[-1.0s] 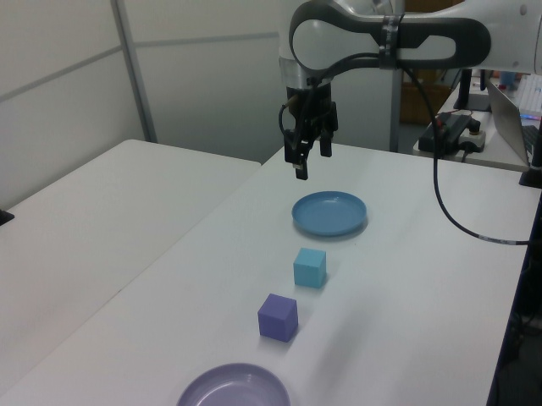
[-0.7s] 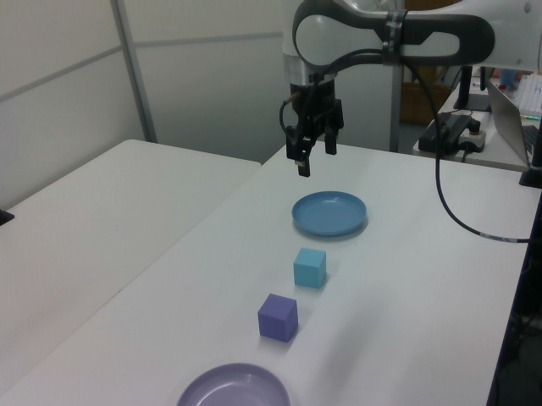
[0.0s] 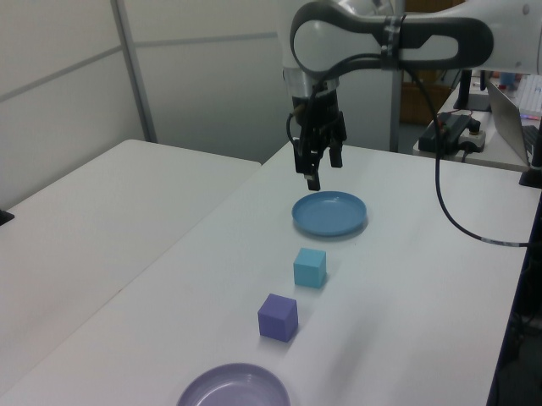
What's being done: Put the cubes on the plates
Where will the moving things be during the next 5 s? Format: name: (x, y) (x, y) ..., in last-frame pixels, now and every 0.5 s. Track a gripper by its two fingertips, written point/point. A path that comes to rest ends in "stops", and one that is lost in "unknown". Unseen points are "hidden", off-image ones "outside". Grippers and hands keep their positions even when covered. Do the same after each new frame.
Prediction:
light blue cube: (310, 267) (310, 267) (310, 267) (309, 264) (318, 223) (332, 198) (332, 201) (331, 207) (331, 207) (331, 207) hidden
gripper: (337, 168)/(316, 190) (340, 203)/(323, 228) (332, 243)/(318, 269) (328, 254)/(318, 277) (326, 223)/(317, 238) (348, 194)/(338, 206) (348, 189)/(334, 207) (353, 177)/(333, 197) (335, 227)/(312, 248) (309, 268)/(290, 295) (292, 298)/(273, 328)

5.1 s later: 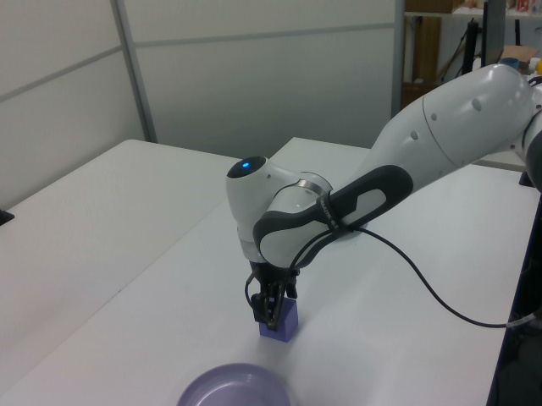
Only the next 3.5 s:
purple cube: (278, 317) (276, 315) (255, 355) (243, 382) (239, 396) (239, 400) stops
gripper: (292, 299)/(274, 329) (288, 305)/(276, 325) (263, 329)/(249, 354) (256, 377)/(242, 404) (252, 364)/outside (254, 280)/(226, 317) (288, 190)/(261, 216) (325, 162)/(300, 181)

